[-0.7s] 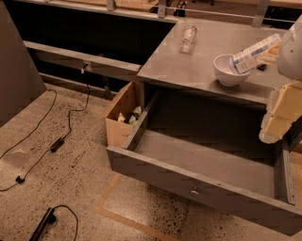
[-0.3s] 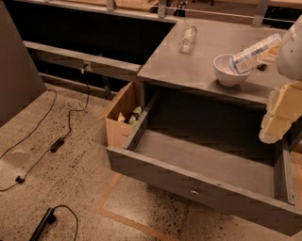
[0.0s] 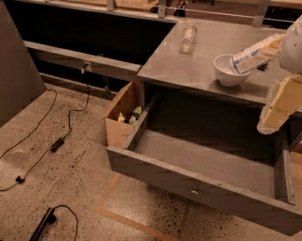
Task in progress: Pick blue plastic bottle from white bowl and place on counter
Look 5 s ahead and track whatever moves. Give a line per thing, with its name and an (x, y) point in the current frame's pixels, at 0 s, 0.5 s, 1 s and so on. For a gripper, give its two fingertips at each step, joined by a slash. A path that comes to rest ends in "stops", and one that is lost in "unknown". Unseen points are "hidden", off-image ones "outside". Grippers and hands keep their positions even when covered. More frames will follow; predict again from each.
blue-labelled plastic bottle: (255, 56) (255, 56) (255, 56) (255, 56) (255, 56) (255, 56) (255, 56) (255, 56) (255, 55) (257, 52) (267, 41)
robot gripper with yellow fingers: (260, 52)/(264, 130) (270, 36)/(274, 104) (275, 27)/(278, 91) (273, 26)/(277, 88) (266, 26)/(279, 89) (262, 24)/(281, 86) (258, 20)/(278, 79) (255, 21)/(275, 73) (257, 30)/(271, 67) (262, 33)/(271, 60) (279, 24)/(282, 51)

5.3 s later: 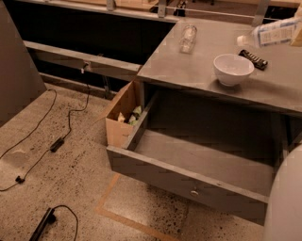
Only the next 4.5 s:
blue-labelled plastic bottle: (275, 33) (290, 44) (290, 63) (287, 67) (284, 72) (280, 76) (277, 81) (275, 85) (276, 85) (279, 85)
robot gripper with yellow fingers: (294, 19)/(292, 44) outside outside outside outside (291, 72)/(282, 87) (288, 77)/(280, 86) (287, 80)/(279, 86) (288, 78)/(281, 84) (294, 77)/(286, 81)

